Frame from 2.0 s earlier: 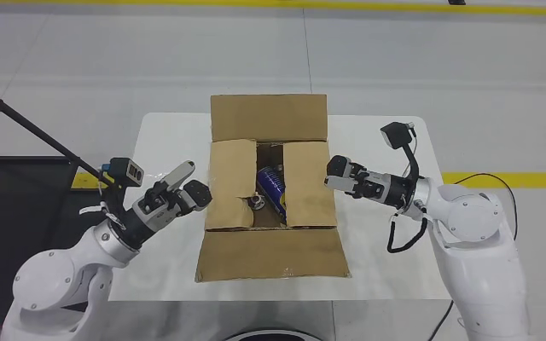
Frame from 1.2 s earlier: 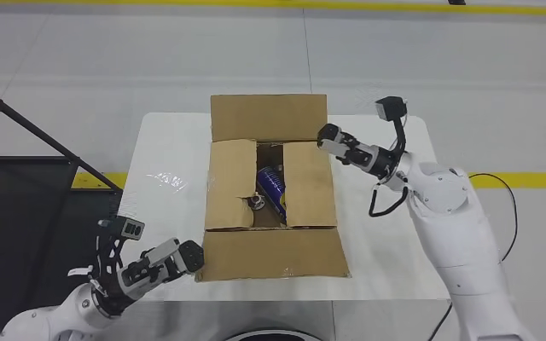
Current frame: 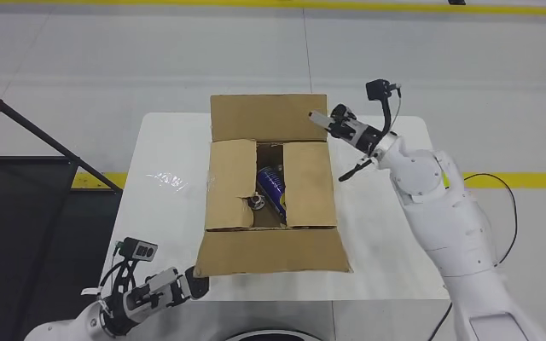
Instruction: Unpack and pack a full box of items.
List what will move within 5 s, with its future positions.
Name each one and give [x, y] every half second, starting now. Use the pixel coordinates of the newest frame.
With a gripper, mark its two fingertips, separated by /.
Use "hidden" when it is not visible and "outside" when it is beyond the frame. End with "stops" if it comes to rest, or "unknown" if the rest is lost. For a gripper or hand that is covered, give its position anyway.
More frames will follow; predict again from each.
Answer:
robot's left gripper: [208, 276]/[171, 272] [209, 237]/[167, 225] [209, 220]/[174, 204] [214, 201]/[192, 182] [216, 198]/[199, 178] [214, 195]/[200, 176] [215, 191]/[202, 171] [176, 182]/[141, 165] [144, 193]/[89, 183] [153, 218]/[99, 208] [187, 223]/[152, 205]
robot's right gripper: [309, 114]/[334, 111] [318, 108]/[338, 118] [316, 96]/[322, 112] [324, 85]/[317, 103] [321, 104]/[319, 119] [321, 127]/[321, 150] [316, 142]/[314, 170] [308, 151]/[312, 176] stops

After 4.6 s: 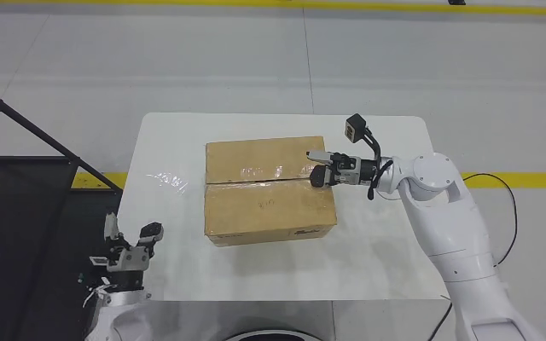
clear tape strip: [167, 181] [167, 181] [167, 181] [167, 181] [166, 181] [158, 178] [148, 173] [131, 168] [127, 160] [137, 150] [169, 142]
robot's left gripper: [156, 225]/[106, 214] [190, 218]/[159, 199] [201, 207]/[175, 183] [203, 198]/[178, 173] [185, 183]/[151, 164] [154, 168]/[107, 159] [133, 166]/[79, 163] [116, 159]/[52, 165] [112, 149]/[46, 157] [127, 134]/[62, 141] [161, 123]/[112, 119]

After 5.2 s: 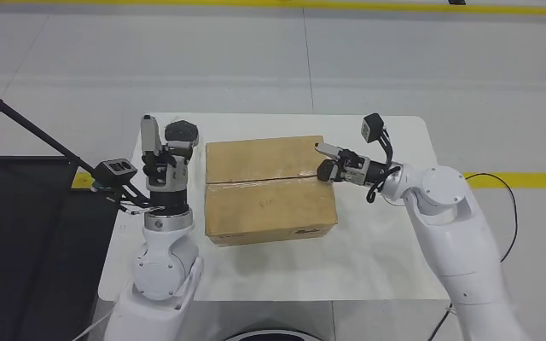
clear tape strip: [184, 140] [236, 153] [256, 157] [267, 158] [266, 169] [264, 176] stops
robot's left gripper: [183, 124]/[144, 120] [239, 139]/[218, 135] [261, 142]/[246, 137] [277, 142]/[264, 133] [291, 145]/[281, 135] [304, 152]/[299, 140] [316, 156]/[313, 145] [319, 158]/[320, 146] [329, 160]/[336, 146] [334, 162]/[346, 147] [339, 162]/[355, 146]
robot's right gripper: [316, 143]/[319, 169] [333, 150]/[334, 176] [340, 154]/[341, 180] [347, 152]/[346, 180] [367, 152]/[362, 179] [374, 157]/[367, 184] [377, 159]/[370, 186] [378, 161]/[370, 188] [383, 163]/[375, 189] stops

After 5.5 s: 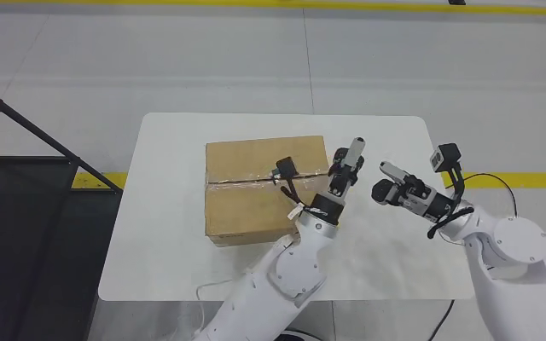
robot's left gripper: [350, 152]/[361, 141] [251, 122]/[230, 116] [125, 170]/[71, 166] [149, 197]/[101, 188] [187, 202]/[142, 192] [193, 203]/[148, 193] [192, 202]/[146, 192] [190, 204]/[142, 194] stops
robot's right gripper: [382, 163]/[374, 188] [365, 145]/[361, 168] [324, 145]/[326, 167] [302, 148]/[310, 173] [293, 155]/[301, 181] [268, 151]/[276, 177] [229, 154]/[242, 181] [192, 151]/[210, 178] [185, 150]/[208, 175] [209, 164]/[233, 186] [246, 155]/[269, 178]

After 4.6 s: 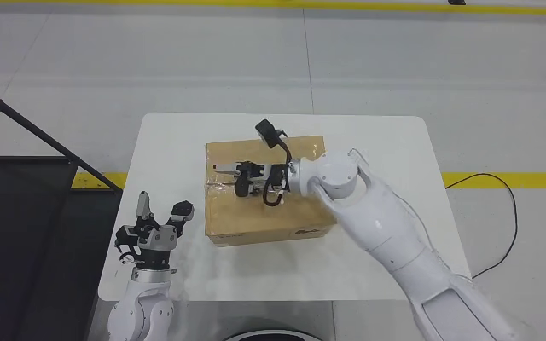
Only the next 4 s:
robot's left gripper: [188, 204]/[140, 194] [188, 204]/[140, 194] [188, 204]/[140, 194] [188, 204]/[140, 194] [188, 204]/[140, 194] [188, 204]/[140, 194] [188, 204]/[140, 194] [178, 201]/[131, 191] [126, 201]/[149, 195]
robot's right gripper: [214, 165]/[239, 187] [253, 156]/[275, 179] [291, 151]/[312, 176] [324, 149]/[336, 179] [322, 149]/[330, 178] [339, 138]/[343, 167] [321, 150]/[326, 178] [364, 145]/[363, 166] [372, 164]/[392, 169]

